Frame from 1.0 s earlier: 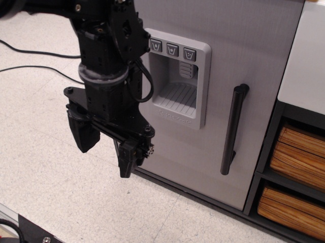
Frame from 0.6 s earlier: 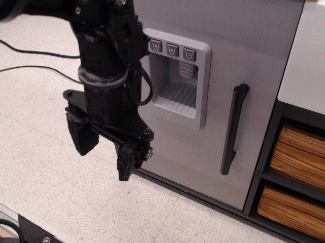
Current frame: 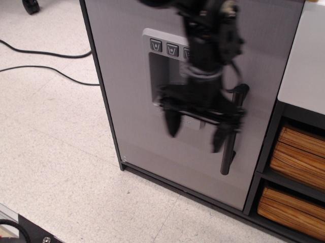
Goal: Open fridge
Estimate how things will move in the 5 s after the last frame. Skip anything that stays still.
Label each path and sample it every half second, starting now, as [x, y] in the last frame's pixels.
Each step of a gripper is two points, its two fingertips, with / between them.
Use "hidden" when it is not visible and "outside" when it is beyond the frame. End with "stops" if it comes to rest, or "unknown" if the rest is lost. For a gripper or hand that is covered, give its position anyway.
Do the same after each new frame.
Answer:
gray fridge door: [187, 94] [187, 94] [187, 94] [187, 94] [184, 97] [176, 105] [158, 116] stops
black robot gripper: [173, 136]/[215, 152] [212, 119]/[253, 131] [227, 106]/[267, 117] [228, 101]/[257, 110] [223, 106]/[240, 112] [204, 119]/[218, 126] [160, 128]/[180, 140] [129, 169]/[170, 194] [209, 203]/[250, 235] [257, 190]/[299, 219] [243, 160]/[284, 183]

